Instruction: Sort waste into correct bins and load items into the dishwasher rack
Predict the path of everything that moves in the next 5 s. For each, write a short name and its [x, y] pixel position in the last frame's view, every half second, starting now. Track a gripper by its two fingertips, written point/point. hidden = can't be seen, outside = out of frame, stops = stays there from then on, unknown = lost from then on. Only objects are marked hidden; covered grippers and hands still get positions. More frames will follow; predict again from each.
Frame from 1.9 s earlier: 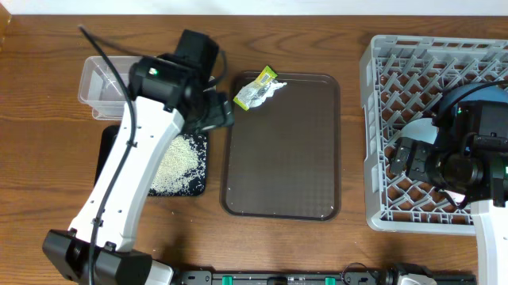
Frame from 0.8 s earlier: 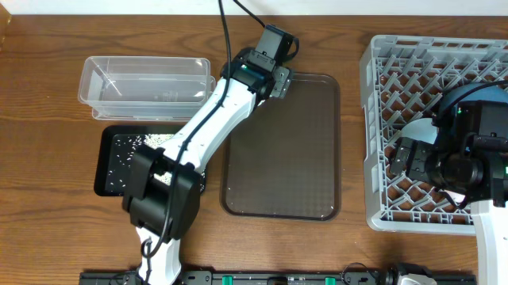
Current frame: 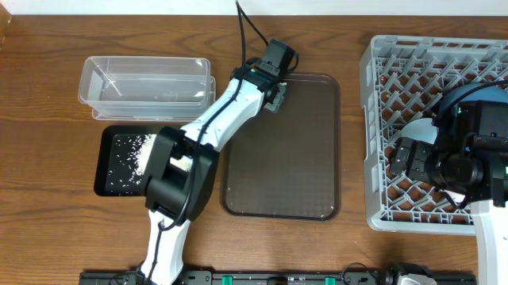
left gripper: [245, 90]/[268, 104] [248, 89]/[262, 98] [249, 89]/[261, 96] [250, 86]/[257, 90] [233, 73]/[241, 76] [173, 77]/[189, 79] [158, 79]/[182, 82] [212, 78]/[243, 83] [240, 85]/[271, 93] [250, 93]/[268, 99] [254, 90]/[262, 93]

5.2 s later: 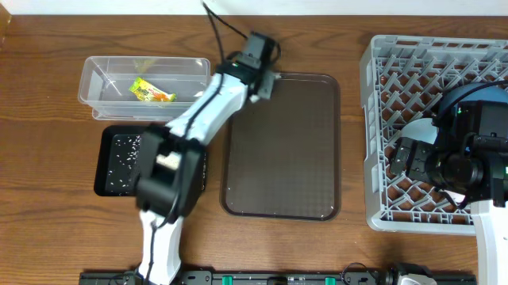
crumpled white tissue: [260, 86] [210, 86] [160, 86] [163, 90] [166, 94] stops
left gripper: [253, 87]/[261, 90] [201, 84]/[213, 86] [149, 81]/[164, 82] [135, 121]/[159, 120] [121, 162]/[154, 158] [111, 200]/[151, 191] [110, 217]/[153, 204] [119, 198]/[165, 187] [132, 175]/[181, 168] [133, 166]/[182, 162] [125, 159]/[175, 156]

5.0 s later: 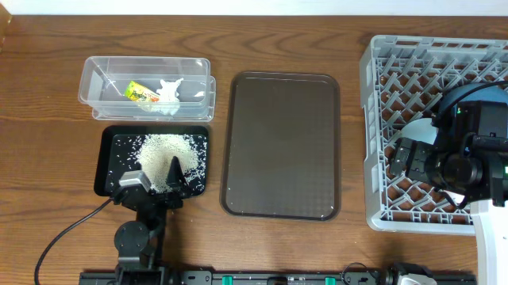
right gripper: [399, 157]/[437, 165] [399, 157]/[437, 165] [399, 157]/[437, 165] [399, 157]/[437, 165] [403, 165]/[443, 171] [402, 169]/[445, 172] [387, 167]/[433, 165] [370, 165]/[416, 158] [375, 159]/[420, 156] [378, 159]/[424, 160] [378, 160]/[425, 162]

